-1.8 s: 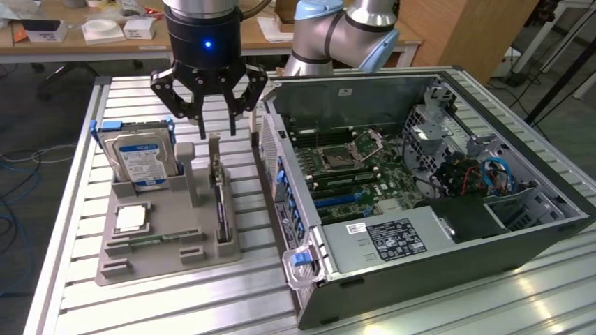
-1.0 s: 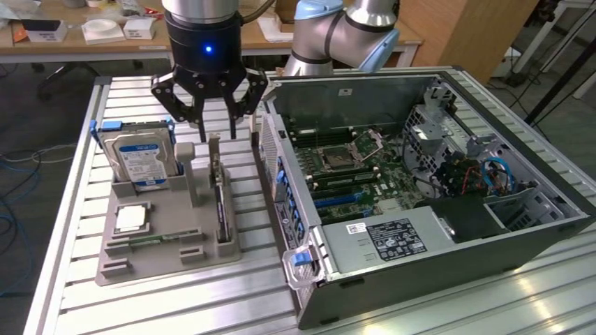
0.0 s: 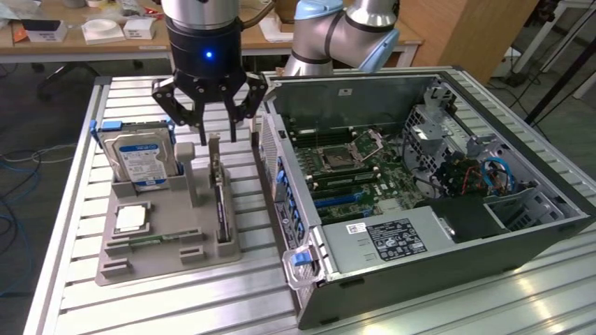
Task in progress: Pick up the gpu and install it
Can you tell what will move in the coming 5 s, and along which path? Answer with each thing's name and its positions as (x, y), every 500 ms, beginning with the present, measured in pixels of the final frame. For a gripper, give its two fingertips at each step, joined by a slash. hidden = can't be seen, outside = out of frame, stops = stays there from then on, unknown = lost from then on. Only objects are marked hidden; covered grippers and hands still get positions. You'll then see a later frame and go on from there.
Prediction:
gripper: (232, 140)/(205, 143) (232, 142)/(205, 145) (232, 143)/(206, 146) (232, 144)/(206, 147) (232, 145)/(206, 148) (232, 145)/(206, 148) (232, 145)/(206, 148) (232, 149)/(207, 152) (232, 157)/(207, 160) (231, 165)/(206, 168) (230, 169)/(204, 173)

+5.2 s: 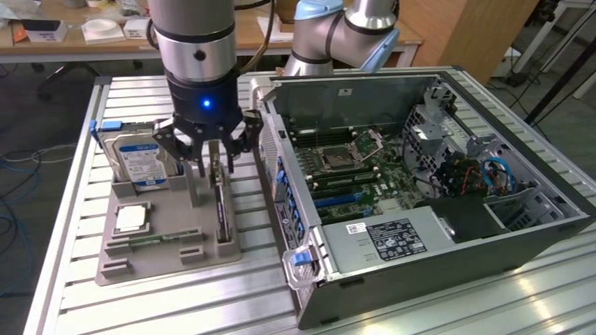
gripper: (229, 171)/(204, 175) (229, 175)/(204, 179) (230, 180)/(205, 183) (230, 184)/(205, 188) (230, 188)/(206, 192) (230, 189)/(206, 193) (230, 192)/(207, 196) stops

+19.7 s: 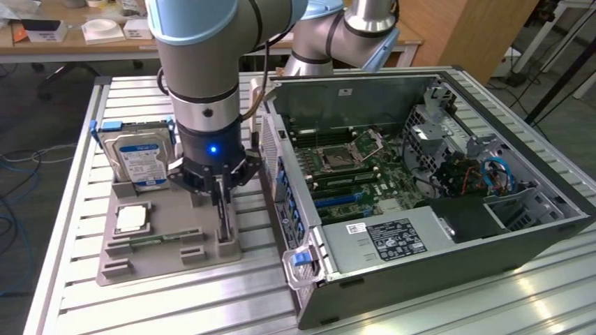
slim graphics card: (221, 190) (221, 189) (221, 188) (221, 188) (221, 188) (220, 184) (219, 178) (218, 172) (218, 164) (217, 157) (216, 150)
gripper: (227, 201)/(216, 202) (226, 199)/(216, 201) (226, 199)/(216, 201) (226, 199)/(216, 201) (226, 199)/(216, 201) (226, 196)/(216, 198) (225, 189)/(215, 191) (225, 183)/(214, 184) (224, 176)/(213, 178) (224, 169)/(212, 170) (223, 161)/(211, 162)

